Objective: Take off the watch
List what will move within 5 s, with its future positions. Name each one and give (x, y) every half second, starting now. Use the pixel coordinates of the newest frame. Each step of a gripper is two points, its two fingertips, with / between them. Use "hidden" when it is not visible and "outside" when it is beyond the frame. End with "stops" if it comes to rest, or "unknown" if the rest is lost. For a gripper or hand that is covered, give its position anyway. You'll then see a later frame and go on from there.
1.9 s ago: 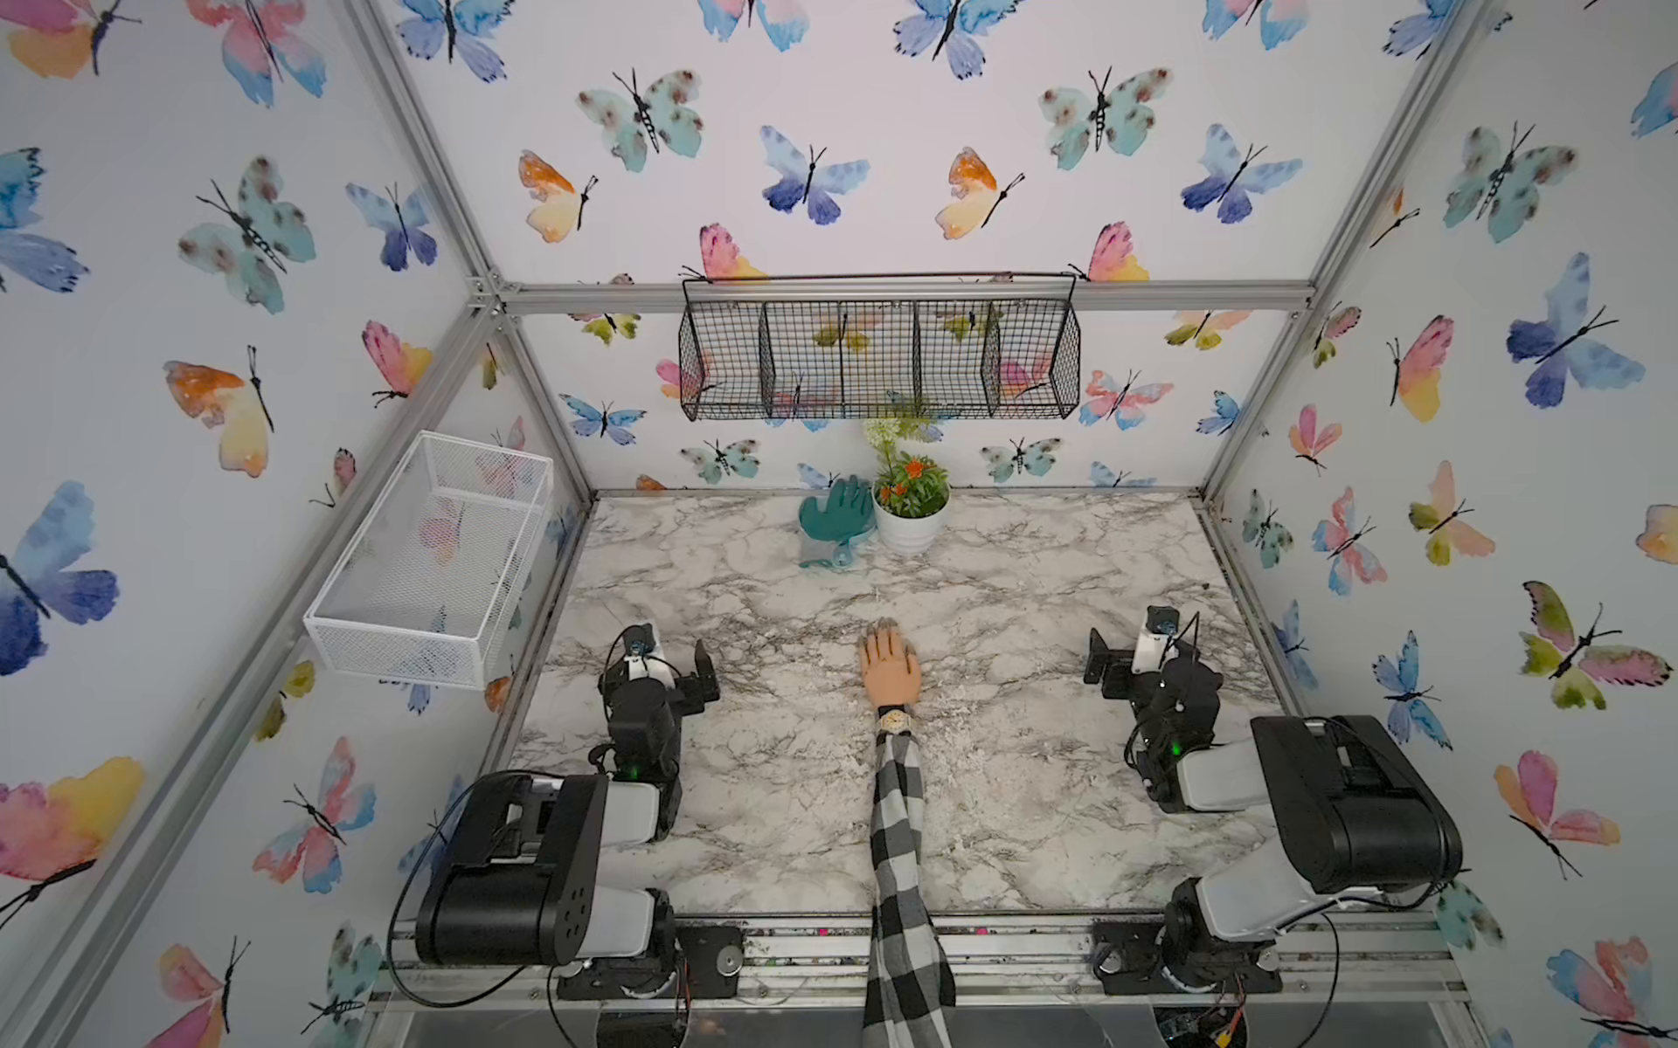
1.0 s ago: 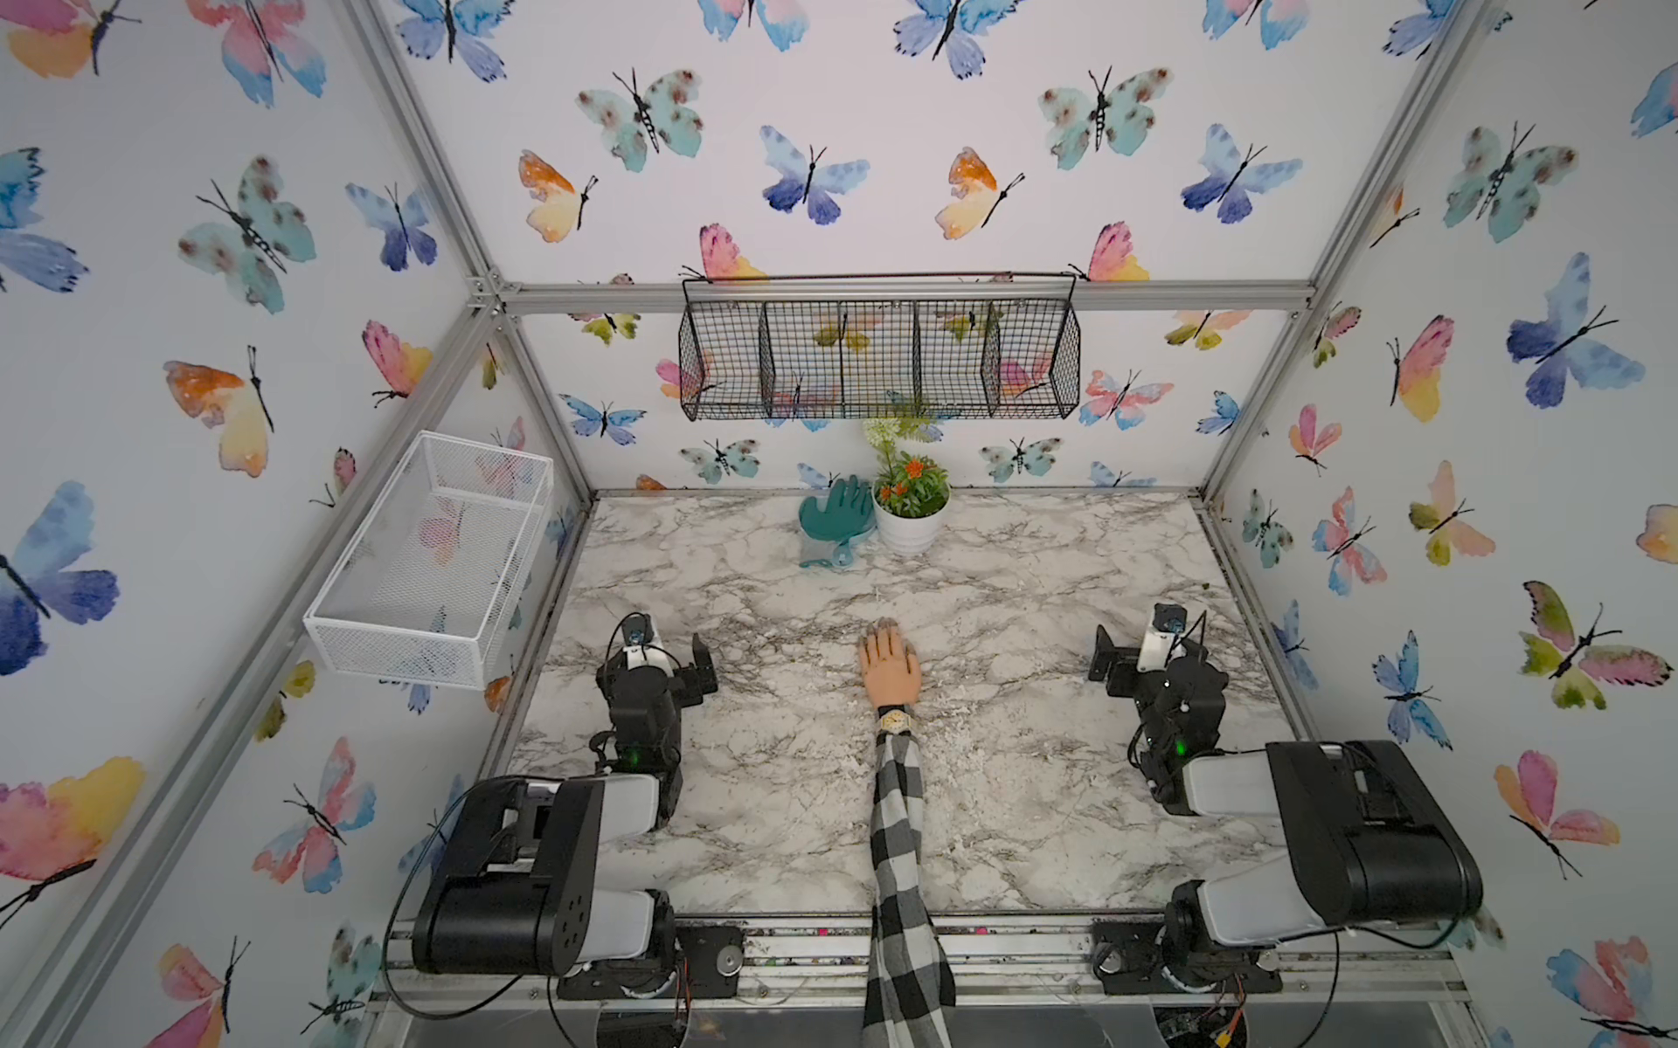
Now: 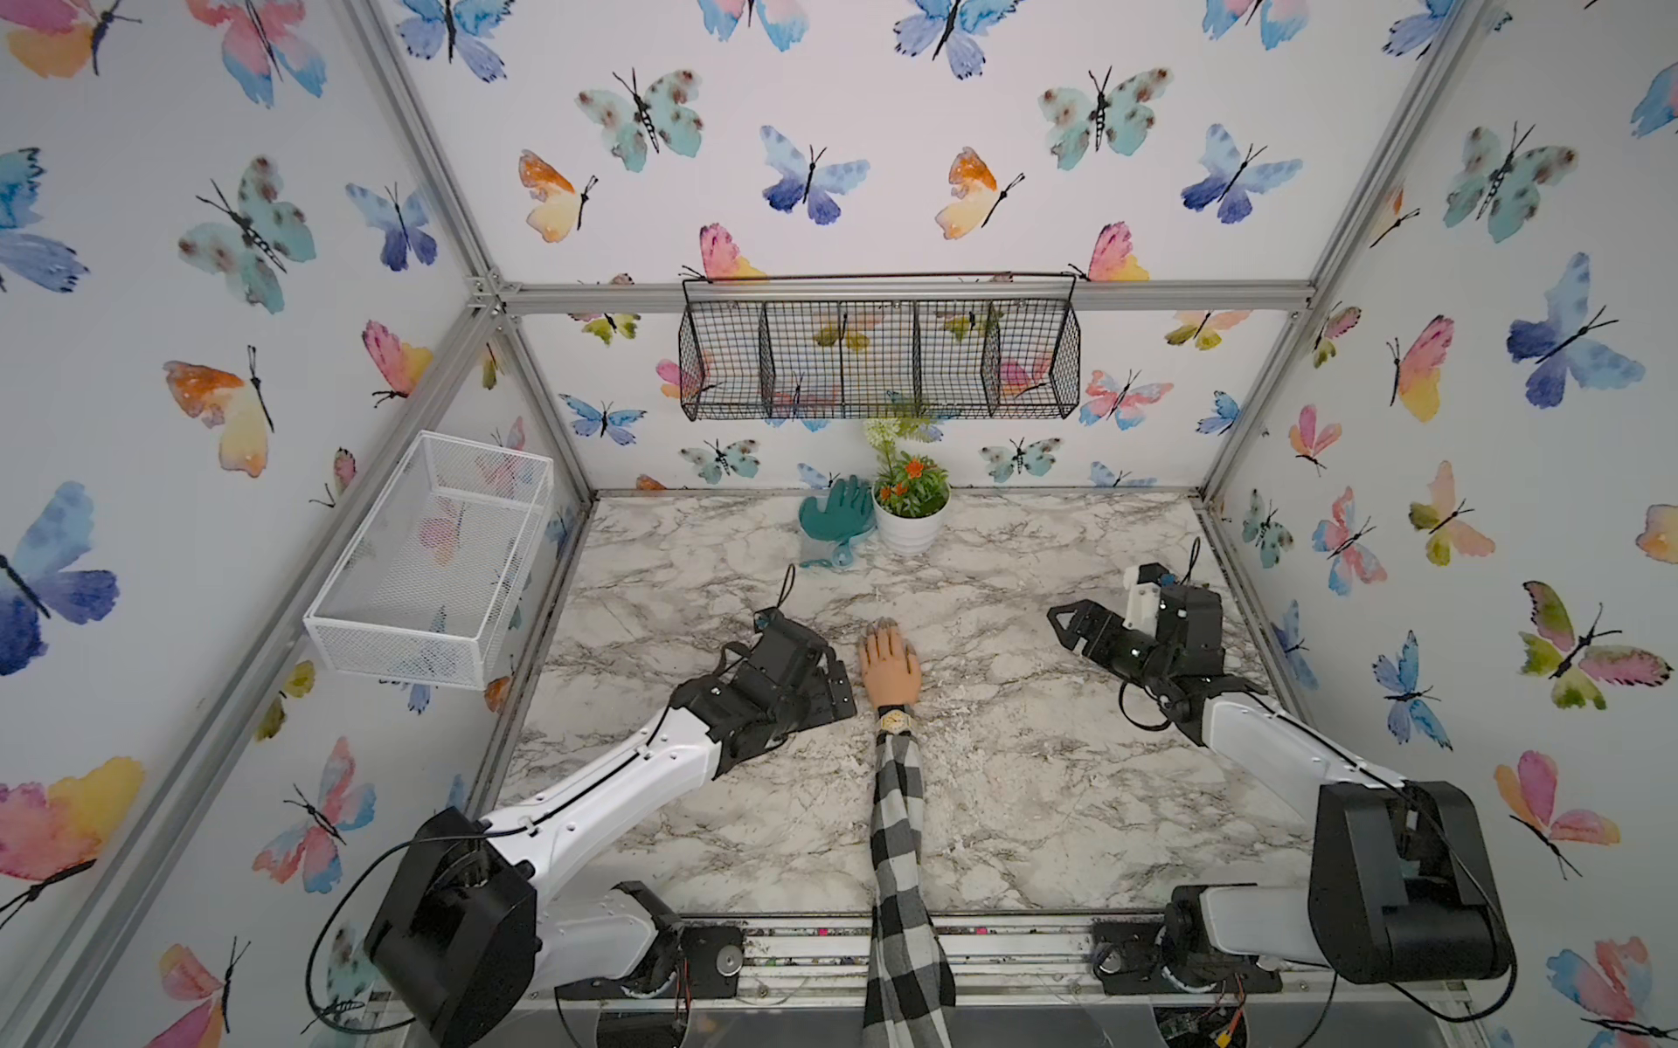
beige wristwatch: (894, 720) hidden hidden hidden hidden hidden hidden hidden hidden (939, 700) (953, 700)
mannequin arm with plaid sleeve: (899, 851) (899, 851) (899, 851) (891, 851) (882, 851) (877, 851) (878, 851) (880, 851) (885, 849) (905, 842) (942, 838)
left gripper: (852, 710)/(839, 660) (920, 768)/(878, 768) (916, 785)/(874, 781) (910, 790)/(875, 785) (907, 785)/(876, 780) (907, 779)/(876, 774) (907, 778)/(876, 773) (913, 773)/(878, 768) (928, 760)/(885, 755) (877, 717)/(849, 691) (829, 697)/(809, 659)
right gripper: (1049, 610)/(1070, 645) (1038, 621)/(1062, 652) (1036, 619)/(1062, 650) (1030, 620)/(1060, 653) (1000, 635)/(1032, 669) (951, 646)/(983, 686) (924, 666)/(950, 704) (920, 670)/(943, 706) (925, 668)/(946, 703) (938, 658)/(953, 683) (945, 665)/(968, 676)

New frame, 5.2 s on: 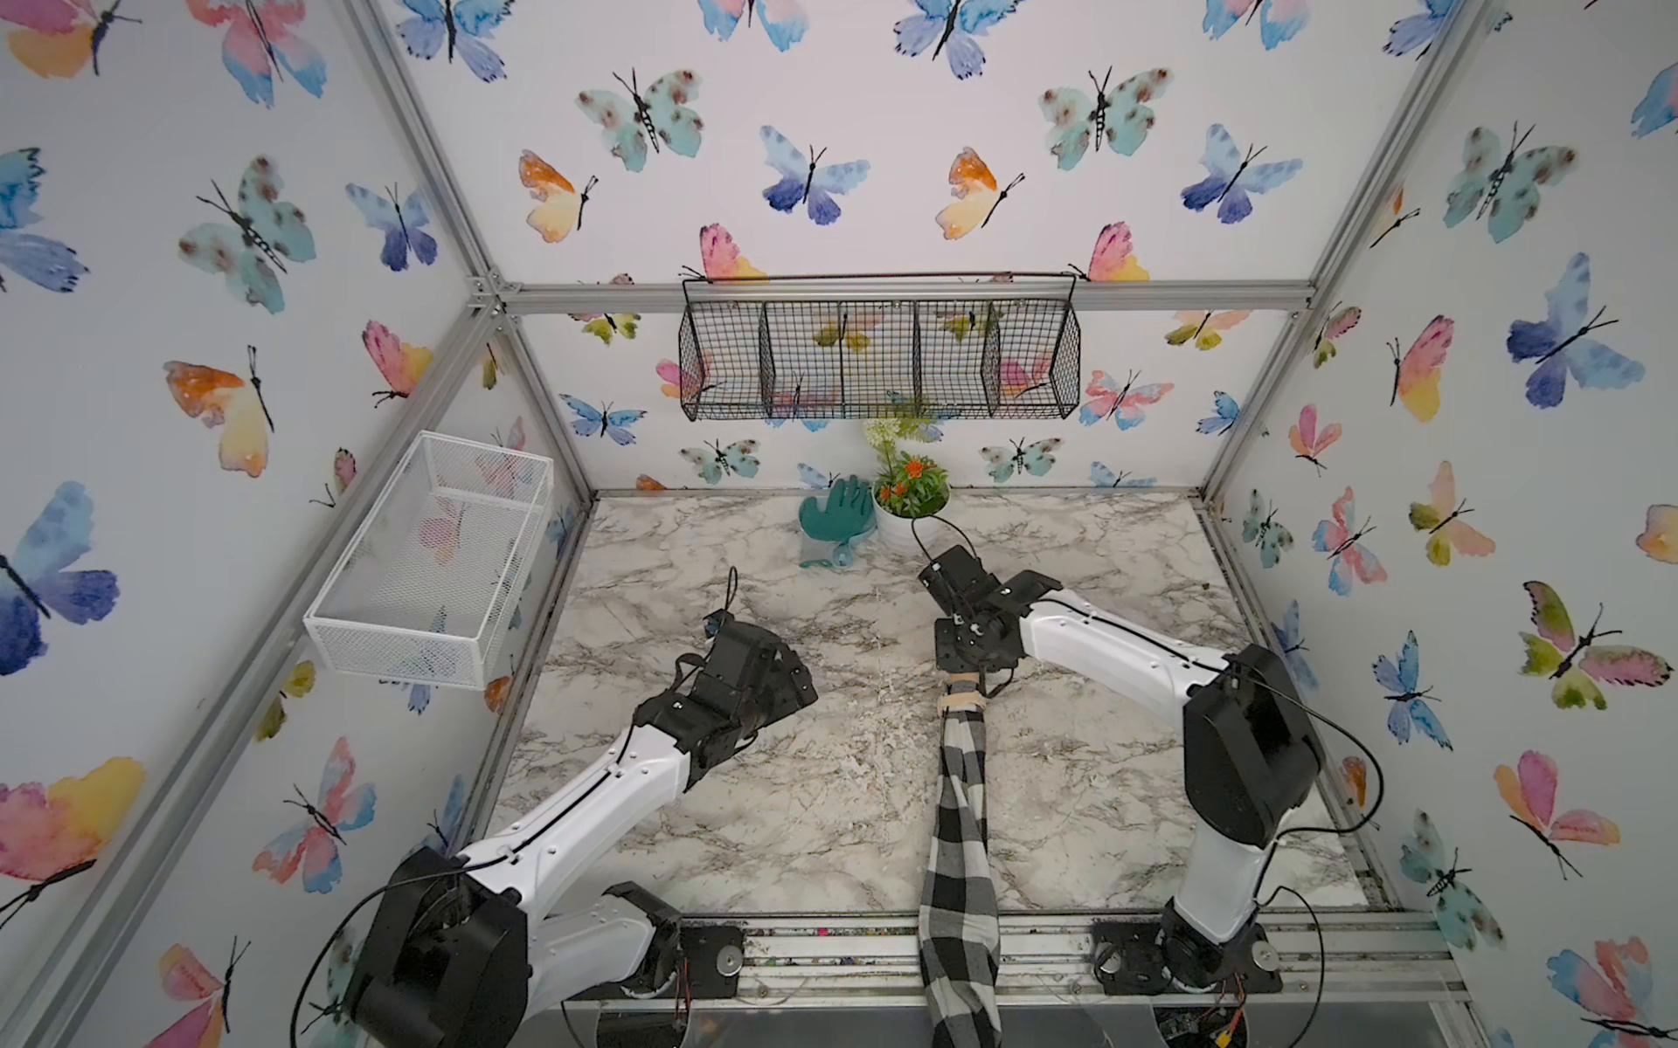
beige wristwatch: (962, 700) (934, 715) (921, 714) (919, 715) (918, 715) (918, 715) (918, 716) (918, 718) (918, 720) hidden hidden
left gripper: (815, 697)/(794, 658) (799, 690)/(779, 649) (798, 683)/(777, 641) (834, 668)/(817, 627) (881, 653)/(869, 614) (900, 660)/(890, 620) (907, 671)/(897, 629) (907, 671)/(897, 631) (910, 673)/(902, 636) stops
right gripper: (947, 673)/(975, 679) (920, 703)/(949, 701) (902, 701)/(934, 704) (909, 676)/(928, 701) (920, 655)/(922, 699) (919, 665)/(920, 707) (916, 674)/(919, 716) (910, 676)/(915, 718) (910, 688)/(918, 725) stops

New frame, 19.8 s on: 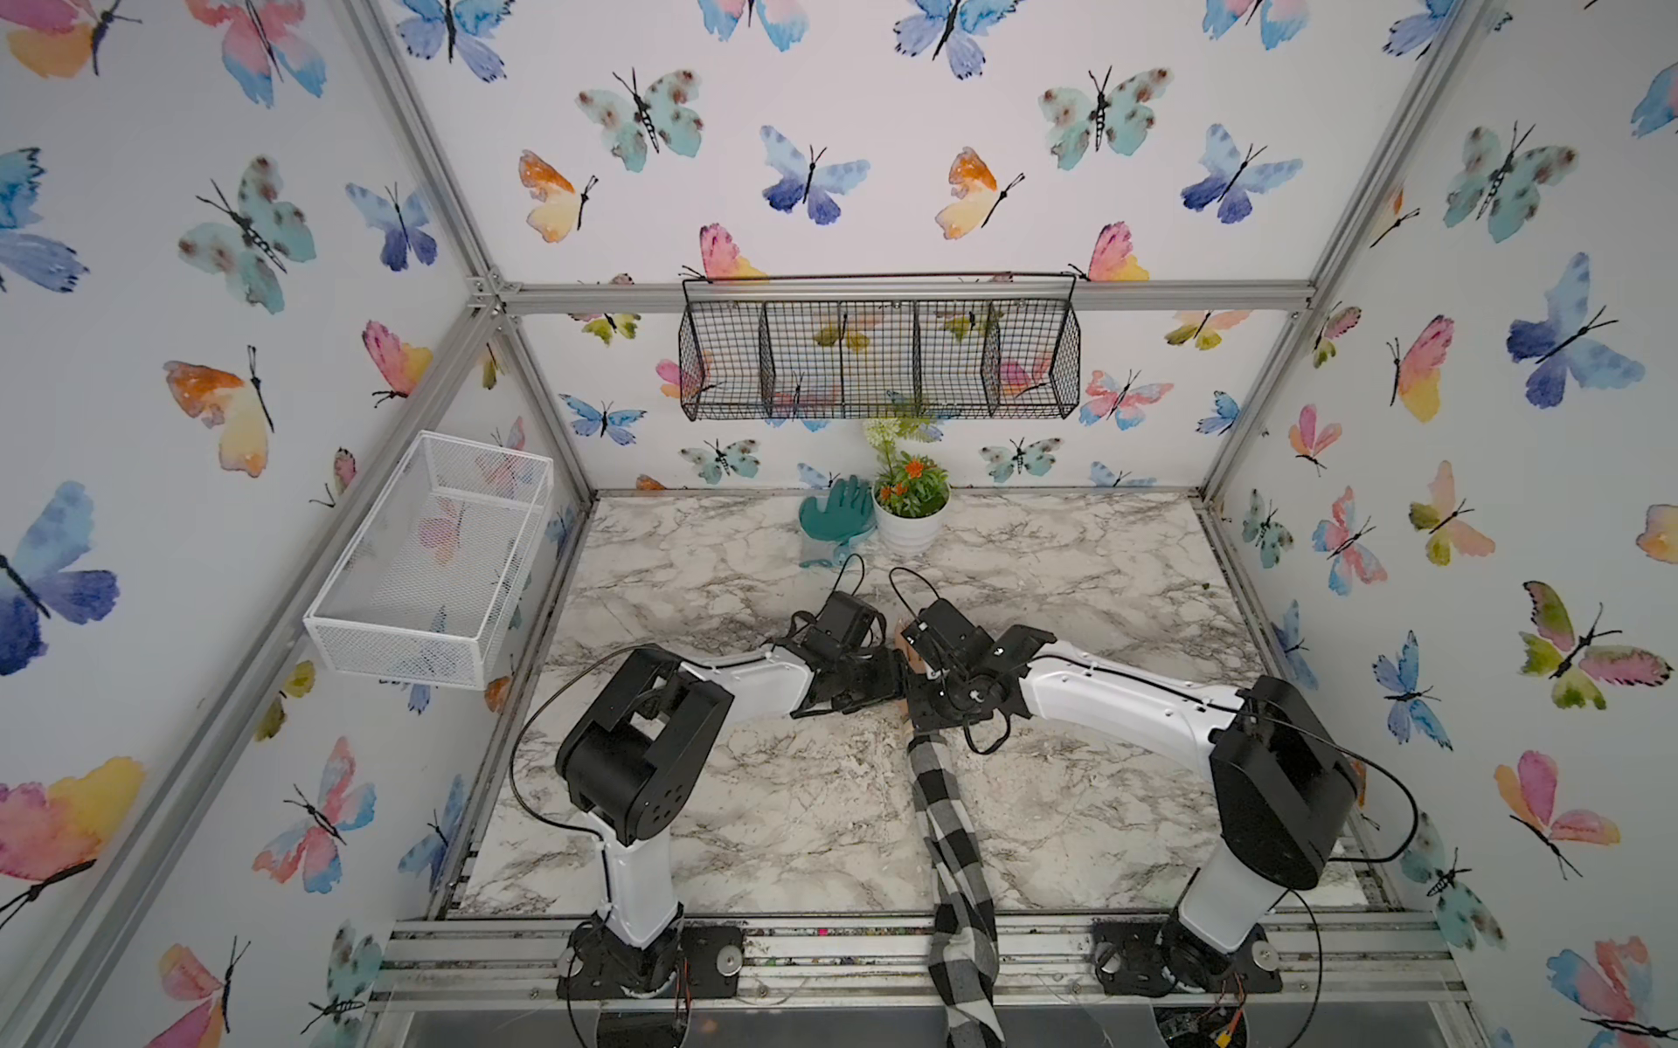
left gripper: (918, 686)/(905, 655) (918, 686)/(905, 655) (918, 686)/(905, 655) (918, 686)/(905, 655) (919, 686)/(905, 655) (920, 686)/(905, 655) (918, 686)/(905, 655) (918, 686)/(905, 655) (918, 686)/(905, 655) (913, 692)/(900, 660) (894, 715)/(881, 679)

